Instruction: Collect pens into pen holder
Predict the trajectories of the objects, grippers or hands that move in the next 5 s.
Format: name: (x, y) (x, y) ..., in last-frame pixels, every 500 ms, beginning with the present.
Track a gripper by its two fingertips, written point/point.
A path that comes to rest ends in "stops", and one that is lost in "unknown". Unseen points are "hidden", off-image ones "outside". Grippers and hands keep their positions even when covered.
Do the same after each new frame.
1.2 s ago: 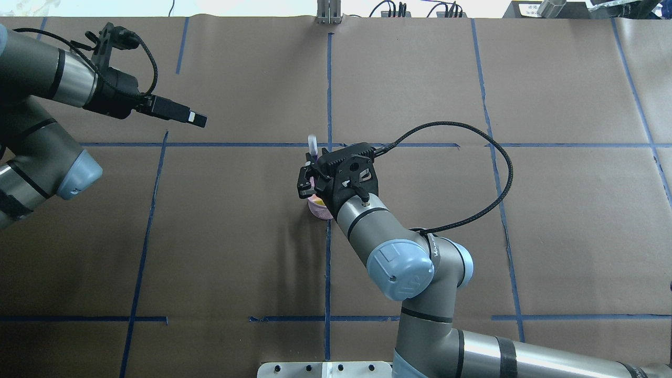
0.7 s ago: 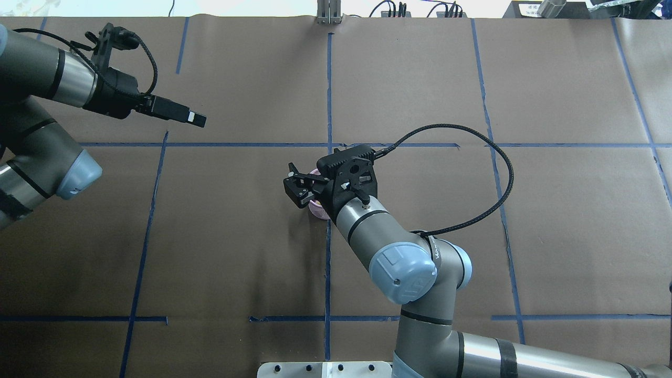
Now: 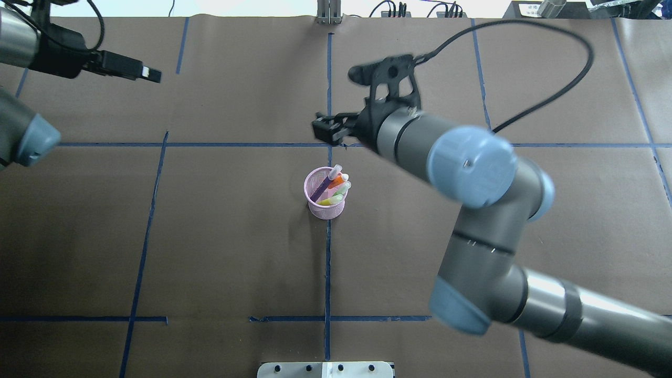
robot's left gripper: (138, 77)/(161, 79) (70, 41)/(99, 45) outside/(35, 25) outside outside outside outside outside outside stops
robot's right gripper: (320, 118)/(364, 104) (427, 80)/(474, 68) (556, 72)/(608, 50) (639, 72)/outside outside outside outside outside outside outside outside

